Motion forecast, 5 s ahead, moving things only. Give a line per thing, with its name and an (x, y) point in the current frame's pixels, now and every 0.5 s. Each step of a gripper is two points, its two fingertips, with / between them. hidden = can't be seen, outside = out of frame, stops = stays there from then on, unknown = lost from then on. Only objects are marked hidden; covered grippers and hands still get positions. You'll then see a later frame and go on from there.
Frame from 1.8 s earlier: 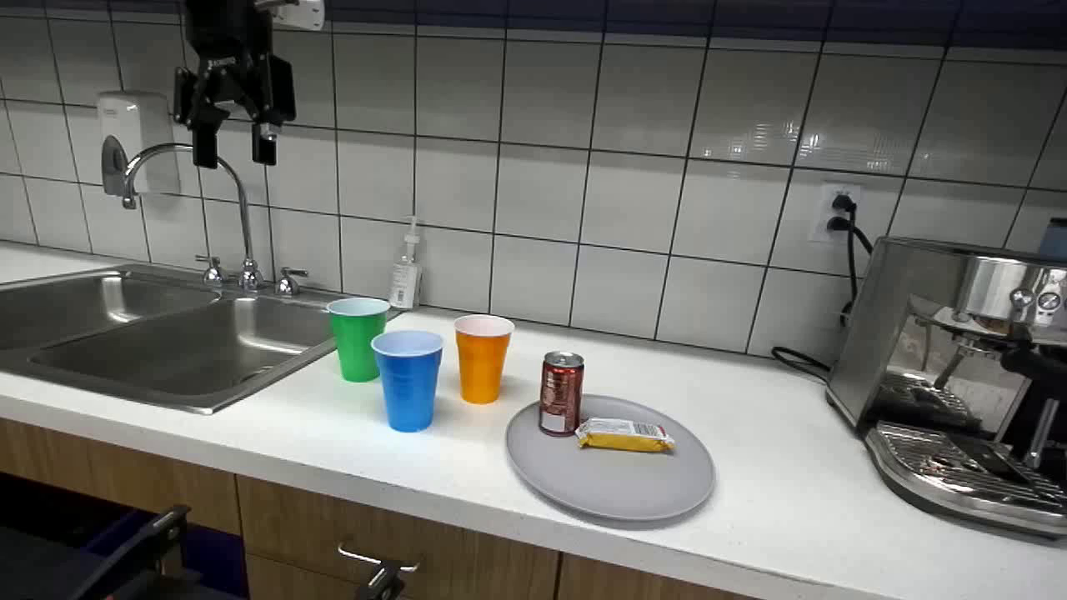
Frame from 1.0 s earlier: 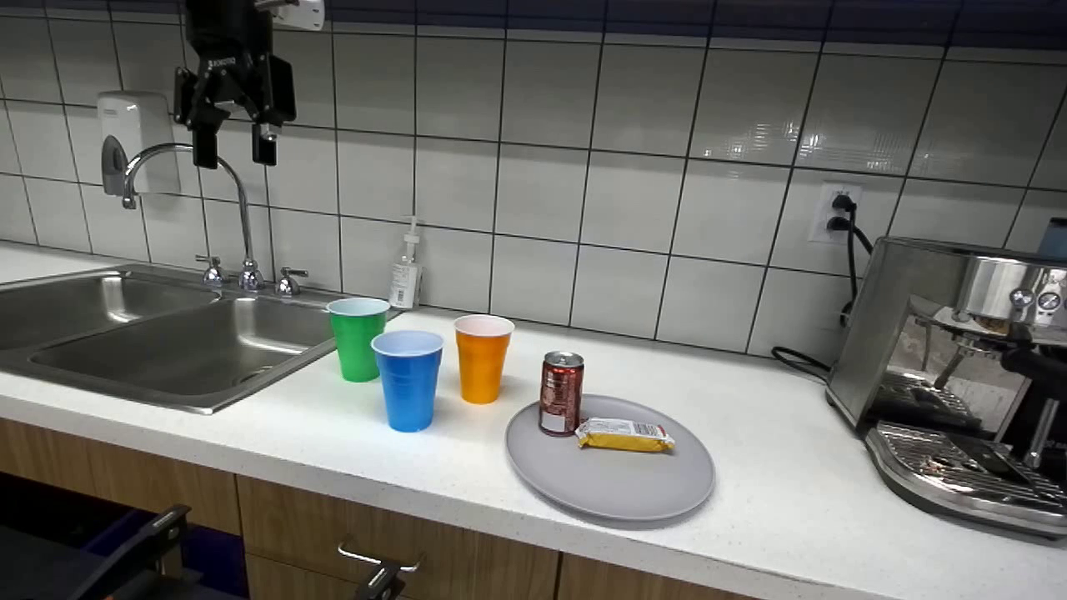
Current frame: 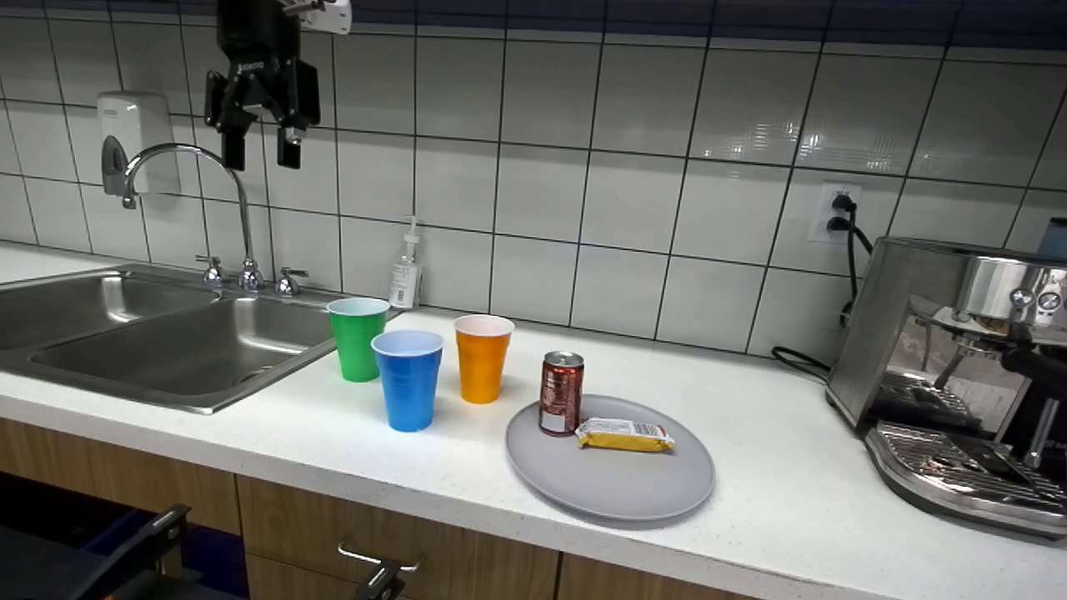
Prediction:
gripper: (292, 168)/(237, 169) (346, 185)/(298, 183) (397, 209)/(360, 205) (437, 216)/(409, 213) (481, 219)/(458, 219) (518, 239)/(496, 237) (550, 263)/(528, 255) (564, 293)/(542, 279) (570, 329)/(551, 310) (565, 353)/(550, 331) (570, 361)/(555, 338)

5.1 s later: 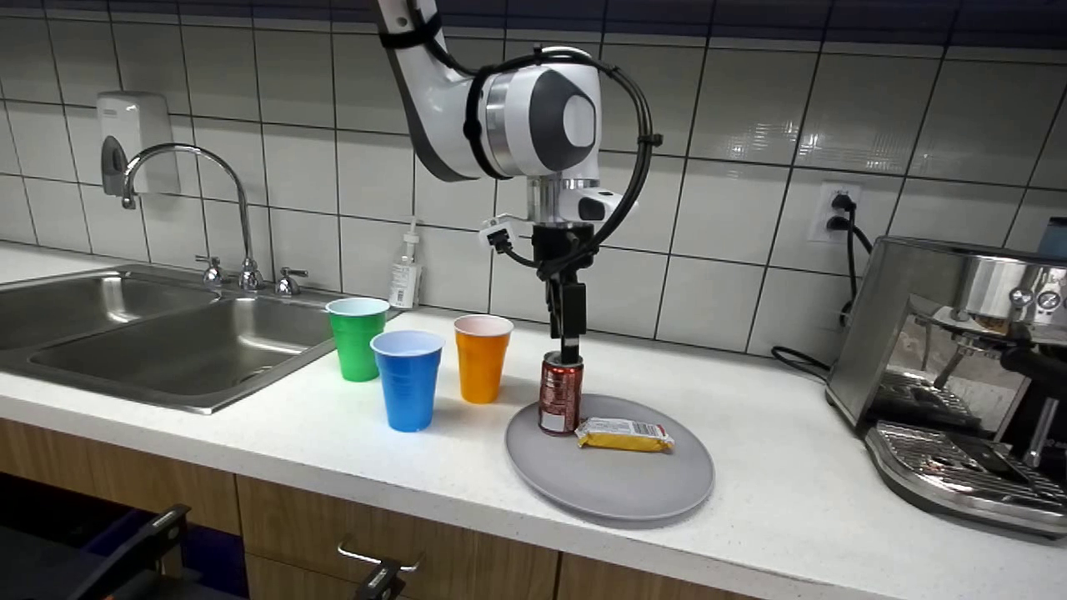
red soda can: (560, 393) (560, 393) (560, 393) (560, 393) (560, 393) (560, 394) (563, 396) (566, 399) (570, 398) (577, 380) (583, 356)
gripper: (571, 362)/(556, 340) (572, 381)/(558, 357) (570, 390)/(555, 365) (570, 390)/(555, 365) (570, 390)/(555, 365) (570, 392)/(555, 367) (570, 394)/(556, 370) (576, 394)/(566, 376) (582, 394)/(573, 376) (588, 375)/(579, 358) (595, 352)/(586, 336)

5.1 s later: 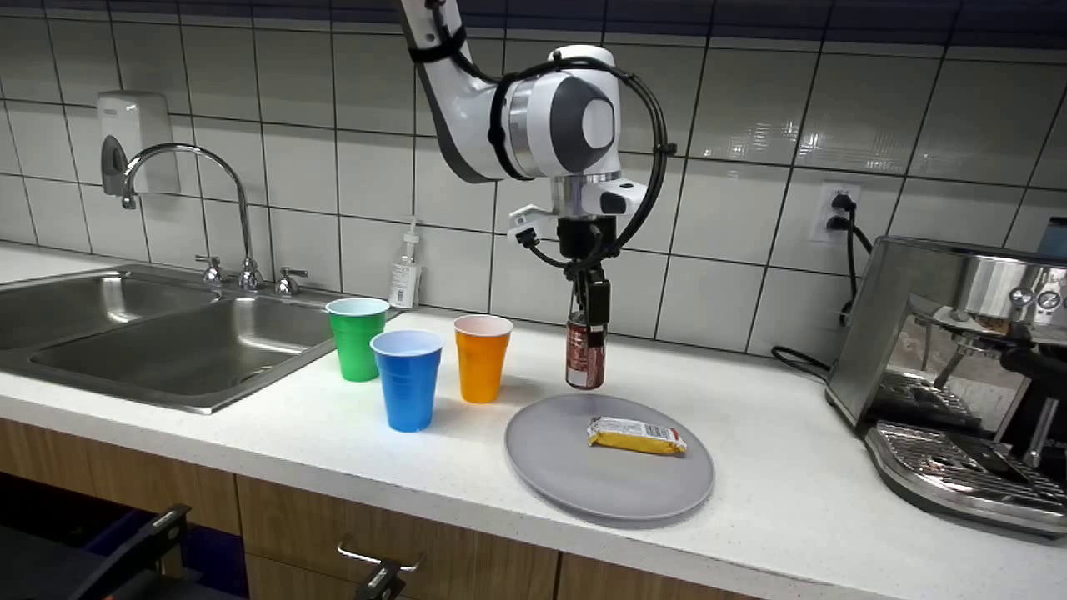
gripper: (597, 346)/(587, 330) (596, 336)/(586, 320) (599, 339)/(590, 325) (600, 348)/(591, 334) (601, 351)/(592, 338) (605, 347)/(592, 328) (610, 344)/(596, 325) (610, 344)/(596, 325) (611, 344)/(596, 325) (614, 340)/(598, 321) (629, 329)/(606, 310)

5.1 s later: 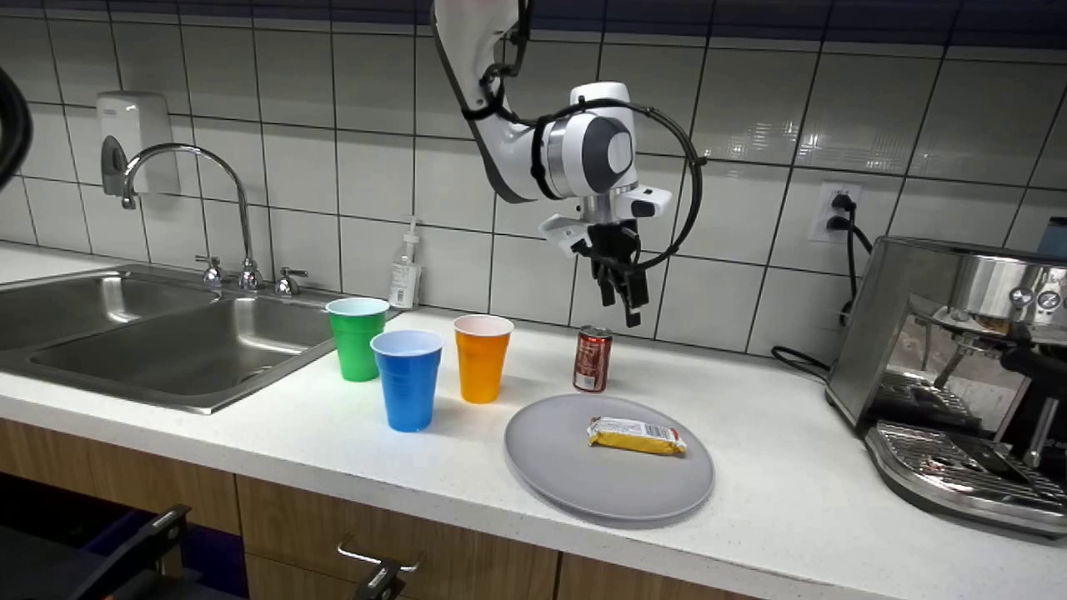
gripper: (634, 326)/(609, 308) (651, 321)/(614, 305) (660, 328)/(621, 310) (661, 347)/(622, 325) (658, 368)/(620, 344) (649, 386)/(616, 359) (639, 408)/(612, 378) (638, 420)/(616, 389) (639, 428)/(620, 397) (641, 440)/(626, 408) (640, 447)/(626, 415)

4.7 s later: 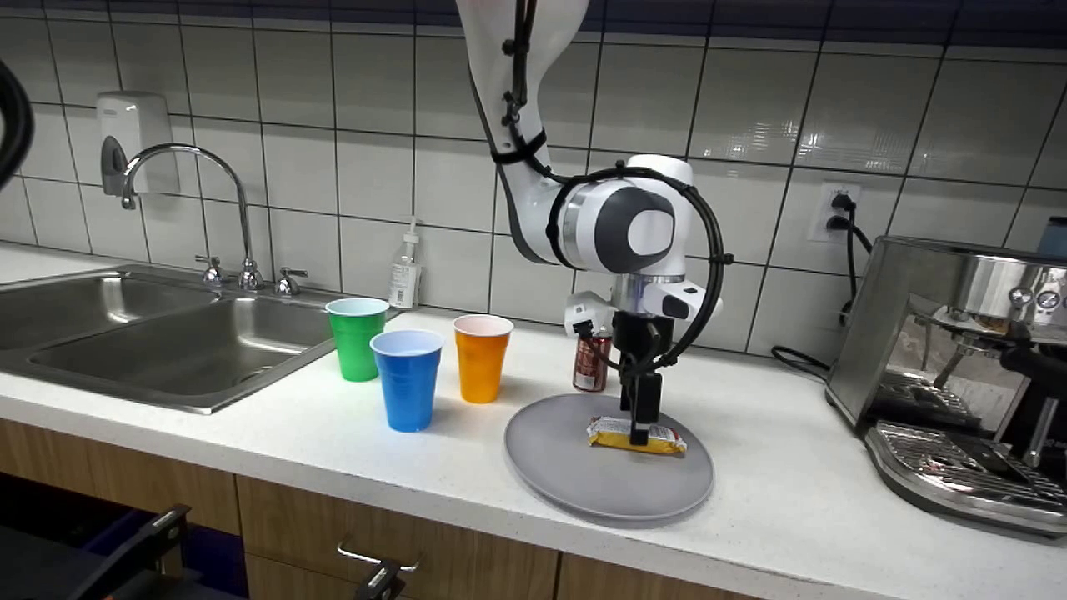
yellow wrapped snack bar: (637, 437) (637, 437) (637, 433) (639, 423) (645, 404) (657, 384) (671, 376) (678, 382) (682, 393) (684, 403) (685, 410)
gripper: (640, 445)/(626, 413) (640, 446)/(626, 415) (638, 443)/(630, 425) (638, 440)/(631, 425) (645, 415)/(638, 402) (658, 395)/(653, 382) (672, 385)/(669, 372) (684, 391)/(682, 378) (683, 404)/(683, 391) (683, 409)/(684, 394) (687, 396)/(688, 369)

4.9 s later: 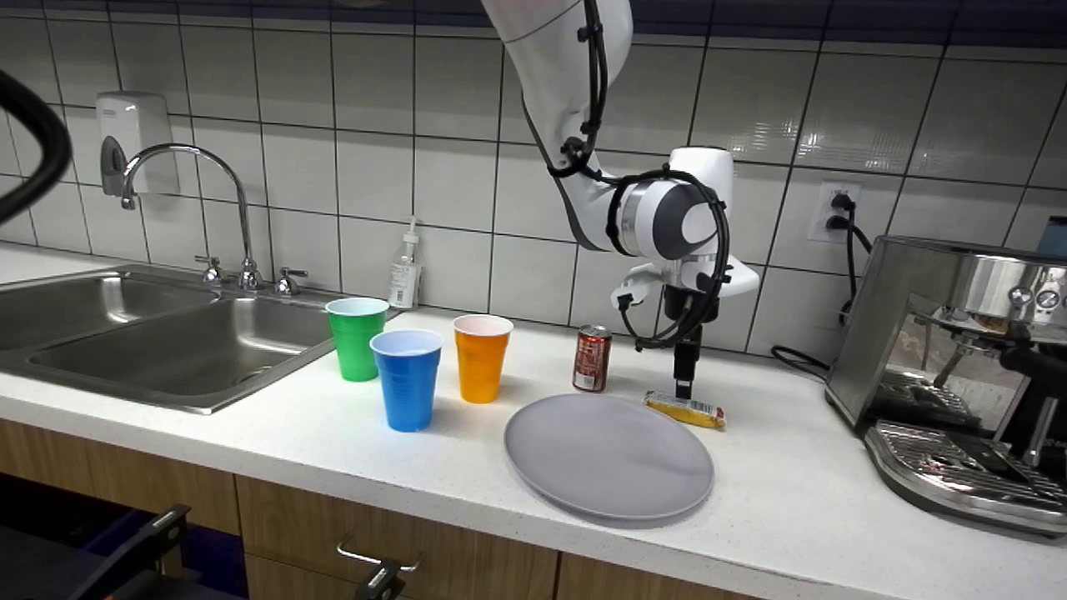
gripper: (686, 400)/(687, 373) (689, 373)/(687, 345) (662, 346)/(652, 317) (646, 340)/(632, 311) (647, 342)/(633, 313) (654, 324)/(635, 295) (643, 303)/(618, 272) (623, 304)/(591, 271) (601, 324)/(563, 289) (574, 329)/(532, 297) (549, 326)/(507, 296)

